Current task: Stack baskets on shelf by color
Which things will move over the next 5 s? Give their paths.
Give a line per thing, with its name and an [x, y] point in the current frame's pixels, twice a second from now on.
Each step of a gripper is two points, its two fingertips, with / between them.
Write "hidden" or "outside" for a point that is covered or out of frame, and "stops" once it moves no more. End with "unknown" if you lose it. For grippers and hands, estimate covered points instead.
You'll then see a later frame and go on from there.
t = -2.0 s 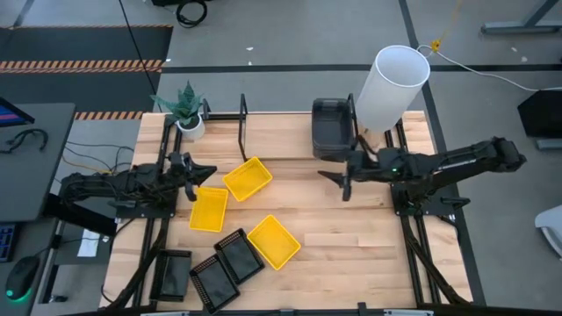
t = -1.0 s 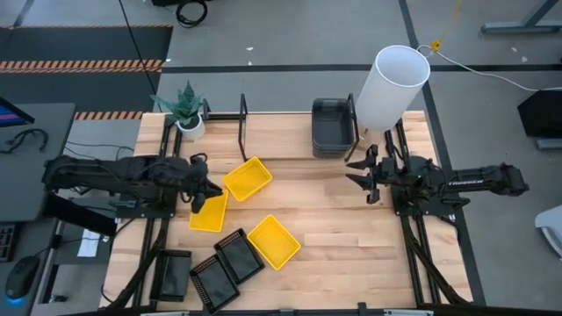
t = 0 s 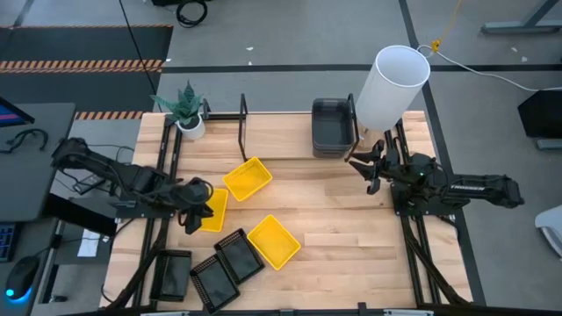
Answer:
yellow basket: [209, 209] [209, 209] [209, 209] [209, 209] [209, 208] [207, 208] [213, 197] [235, 176] [242, 172] [245, 181] [250, 179]
robot's left gripper: [213, 212]/[213, 216] [209, 216]/[209, 220] [207, 221]/[207, 229] [206, 224]/[206, 232] [208, 223]/[208, 230] [203, 232]/[203, 233] [208, 223]/[208, 223] [224, 191]/[224, 191] [228, 186]/[227, 186] [233, 184]/[228, 190] [241, 184]/[238, 194]
robot's right gripper: [349, 161]/[350, 155] [349, 169]/[350, 163] [345, 174]/[346, 168] stops

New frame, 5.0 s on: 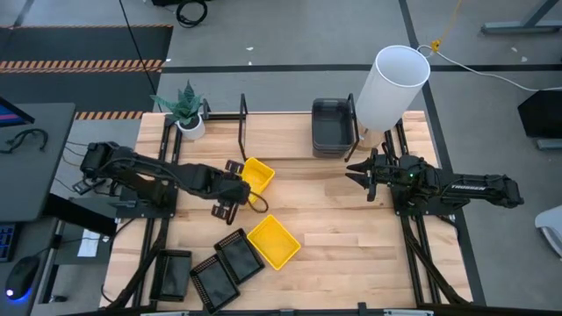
yellow basket: [274, 241] [274, 241] [274, 241] [274, 241] [274, 241] [273, 224] [273, 214] [273, 214] [276, 216] [278, 210] [264, 191]
robot's left gripper: [241, 184]/[238, 194] [253, 200]/[252, 208] [258, 221]/[260, 228] [272, 226]/[272, 237] [262, 224]/[264, 232] [274, 216]/[274, 224] [279, 202]/[280, 209] [285, 225]/[288, 237] [284, 230]/[286, 242] [276, 240]/[276, 240] [256, 207]/[256, 207]

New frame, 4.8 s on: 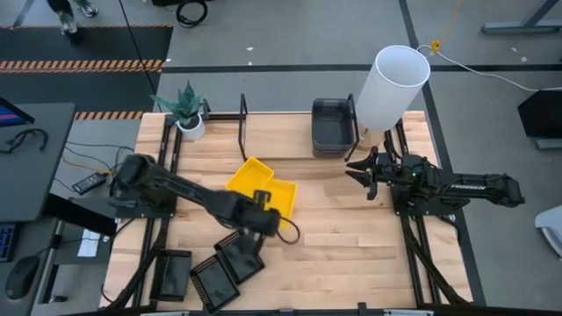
yellow basket: [276, 204] [248, 173] [248, 175] [249, 177] [249, 179] [249, 179] [250, 180] [250, 183] [251, 186] stops
robot's left gripper: [267, 223]/[267, 223] [240, 191]/[240, 191] [239, 191]/[238, 192] [240, 190]/[238, 197] [251, 193]/[250, 199] [243, 187]/[241, 194] [238, 187]/[235, 195] [235, 197]/[235, 198] [243, 202]/[243, 203] [249, 200]/[248, 210] [250, 206]/[249, 213]

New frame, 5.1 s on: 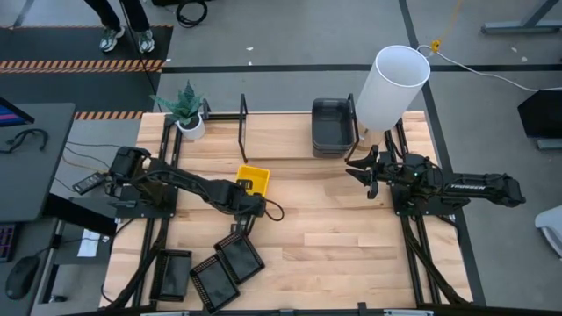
yellow basket: [250, 189] [251, 190] [263, 181] [267, 165] [271, 163] [292, 141] [292, 137] stops
yellow basket: [250, 190] [251, 190] [263, 182] [267, 166] [271, 164] [292, 141] [292, 138] stops
yellow basket: [250, 188] [251, 189] [263, 180] [267, 164] [271, 162] [292, 139] [292, 136] stops
robot's left gripper: [251, 208]/[250, 212] [254, 209]/[254, 210] [266, 199]/[266, 200] [269, 184]/[269, 185] [274, 180]/[273, 181] [297, 158]/[297, 159] [296, 147]/[296, 149] [302, 149]/[302, 155] [303, 154]/[303, 157] [305, 149]/[305, 155] [304, 144]/[305, 155]

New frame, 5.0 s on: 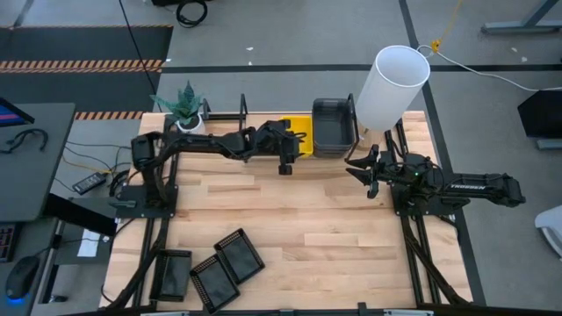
black basket: [171, 275] [171, 275] [171, 275] [171, 275] [171, 275] [171, 275] [171, 275] [171, 274] [172, 272] [179, 268] [185, 265]
robot's left gripper: [304, 144]/[305, 155] [270, 182]/[271, 190] [245, 218]/[245, 223] [201, 246]/[202, 249] [185, 245]/[185, 246] [177, 241]/[177, 241] [180, 241]/[182, 250] [182, 246]/[183, 255] [180, 247]/[181, 250] [180, 240]/[180, 240] [177, 240]/[177, 240]

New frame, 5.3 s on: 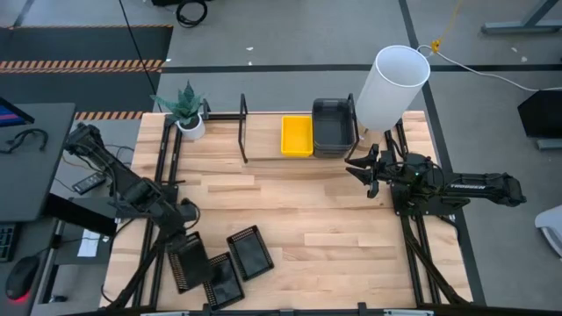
black basket: [189, 262] [215, 256] [241, 250] [247, 251] stops
black basket: [221, 281] [221, 281] [221, 281] [220, 281] [220, 281] [220, 281] [220, 281] [220, 281] [210, 282] [219, 271] [232, 257]
robot's left gripper: [187, 241]/[188, 242] [219, 237]/[220, 238] [237, 233]/[237, 233] [238, 231]/[239, 234] [226, 236]/[227, 242] [214, 256]/[216, 262] [214, 253]/[216, 261] [210, 259]/[213, 266] [205, 263]/[205, 264] [198, 254]/[198, 254] [226, 231]/[226, 231]

